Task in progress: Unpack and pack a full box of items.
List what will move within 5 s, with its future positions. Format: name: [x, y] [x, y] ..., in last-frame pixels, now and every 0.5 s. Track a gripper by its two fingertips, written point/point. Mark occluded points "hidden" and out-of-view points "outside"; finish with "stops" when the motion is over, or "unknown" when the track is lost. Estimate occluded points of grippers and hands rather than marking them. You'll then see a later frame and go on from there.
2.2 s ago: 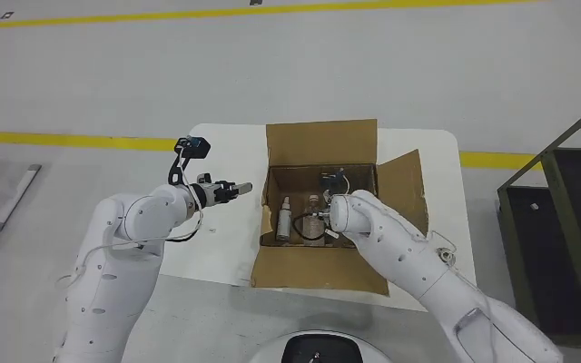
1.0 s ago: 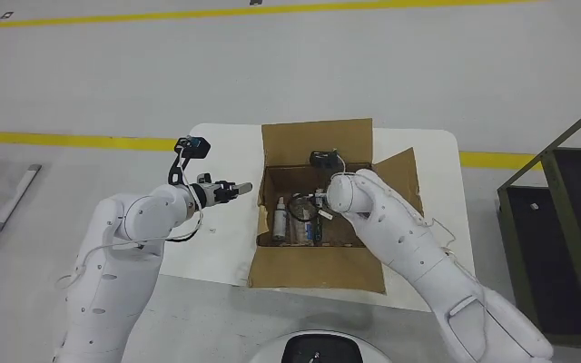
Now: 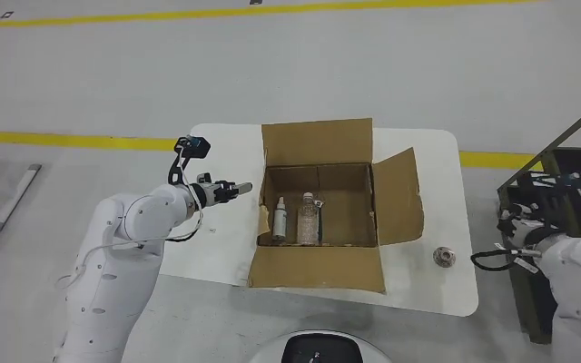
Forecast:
round metal flange: [444, 257] [444, 257] [444, 257] [444, 257] [444, 257] [445, 256] [455, 220] [440, 186] [385, 188] [329, 204] [325, 209]
robot's right gripper: [502, 214]/[502, 214] [452, 249]/[485, 247] [440, 257]/[467, 253] [437, 261]/[461, 258] [438, 259]/[462, 257] [442, 259]/[452, 258] [446, 233]/[454, 232] [458, 176]/[466, 176] [356, 193]/[362, 191] [327, 208]/[334, 207] [324, 215]/[330, 214]

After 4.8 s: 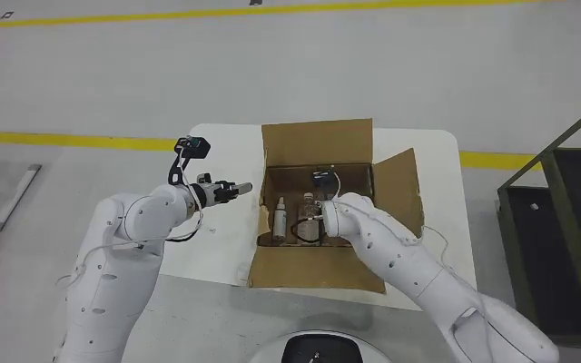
robot's left gripper: [208, 184]/[253, 187] [208, 184]/[253, 187] [208, 184]/[253, 187] [208, 184]/[253, 187] [208, 184]/[253, 187] [208, 184]/[253, 187] [208, 184]/[253, 187] [208, 184]/[253, 187] [208, 186]/[249, 192] [255, 196]/[256, 196] [279, 199]/[280, 199]
robot's right gripper: [326, 213]/[333, 212] [321, 217]/[330, 216] [305, 208]/[336, 205] [336, 184]/[337, 184] [397, 182]/[397, 182] [407, 165]/[407, 165] [472, 153]/[472, 153] [398, 175]/[398, 175] [351, 202]/[351, 202] [358, 201]/[358, 201] [366, 190]/[366, 190]

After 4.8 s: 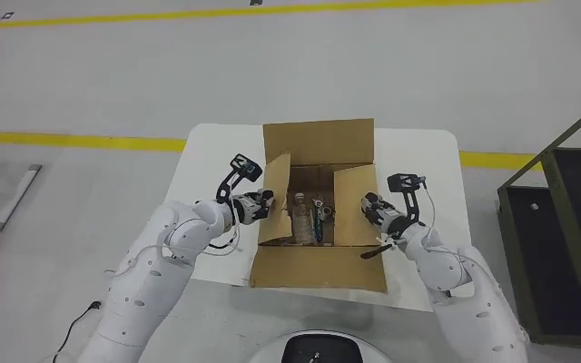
cardboard box: [319, 207] [317, 207] [315, 208] [311, 211] [310, 222] [310, 224] [310, 224] [310, 224] [310, 223] [316, 214] [317, 212]
robot's left gripper: [273, 199]/[274, 199] [280, 203]/[280, 204] [275, 203]/[275, 203] [272, 197]/[272, 198] [263, 194]/[270, 198] [203, 198]/[244, 218] [194, 210]/[235, 233] [190, 232]/[226, 267] [217, 242]/[249, 281] [225, 211]/[261, 245] [224, 198]/[262, 222]
robot's right gripper: [361, 201]/[361, 201] [405, 161]/[405, 161] [391, 135]/[391, 136] [366, 133]/[366, 133] [363, 155]/[363, 156] [350, 182]/[350, 182] [351, 185]/[351, 185] [346, 190]/[347, 190] [342, 192]/[342, 192] [341, 193]/[341, 193] [374, 150]/[374, 150]

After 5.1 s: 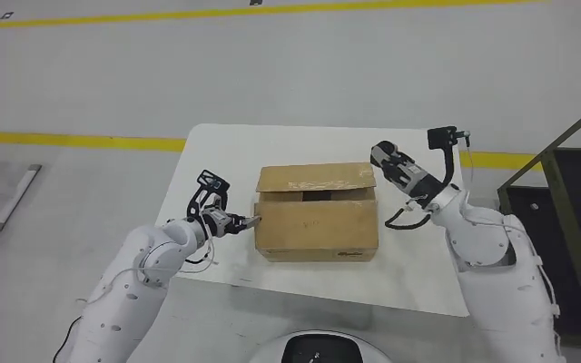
clear tape strip: hidden hidden hidden hidden hidden hidden [254, 205] [255, 196] [254, 189] [255, 175] [265, 182]
robot's left gripper: [223, 198]/[261, 221] [221, 198]/[258, 217] [201, 206]/[242, 222] [209, 204]/[247, 222] [213, 204]/[250, 224] [221, 203]/[257, 221] [223, 187]/[260, 205] [221, 181]/[260, 201] [220, 173]/[259, 190] [227, 163]/[266, 183] [240, 159]/[278, 183]
robot's right gripper: [370, 149]/[370, 149] [329, 175]/[329, 174] [322, 182]/[323, 182] [320, 185]/[321, 185] [321, 185]/[322, 185] [320, 189]/[321, 189] [319, 189]/[319, 189] [318, 188]/[318, 188] [319, 189]/[319, 188] [317, 190]/[318, 189] [325, 182]/[325, 182]

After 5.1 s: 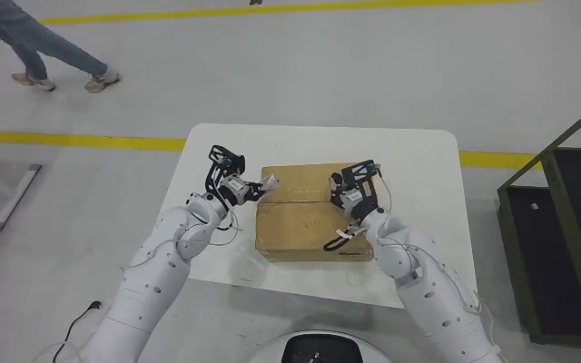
clear tape strip: [268, 184] [279, 184] [295, 185] [296, 197] [294, 210] [296, 221] [294, 227] [293, 226] [292, 226] [287, 225] [293, 215]
robot's left gripper: [241, 159]/[279, 183] [252, 154]/[291, 182] [274, 153]/[313, 182] [288, 145]/[329, 176] [298, 141]/[339, 175] [306, 143]/[346, 179] [295, 142]/[337, 175] [221, 150]/[273, 170] [195, 181]/[248, 193] stops
robot's right gripper: [328, 180]/[328, 179] [369, 170]/[370, 170] [395, 165]/[396, 165] [397, 161]/[410, 162] [398, 164]/[417, 166] [403, 162]/[423, 165] [392, 164]/[411, 165] [338, 212]/[364, 190] [305, 250]/[339, 210] [280, 256]/[312, 226] [303, 217]/[303, 217]

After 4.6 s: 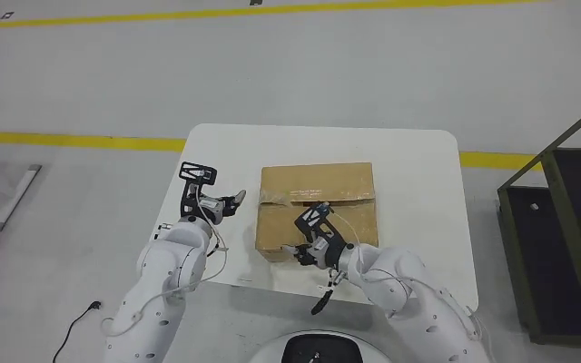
clear tape strip: [286, 225] [295, 212] [304, 199] [312, 198] [314, 196] [315, 196] [316, 197] [317, 197] [319, 200] stops
robot's right gripper: [279, 253]/[307, 229] [307, 209]/[307, 209] [317, 192]/[317, 192] [325, 193]/[325, 193] [331, 192]/[331, 191] [331, 192]/[331, 191] [341, 194]/[341, 193] [339, 195]/[339, 194] [342, 191]/[342, 190] [344, 197]/[344, 197] [341, 203]/[341, 202]

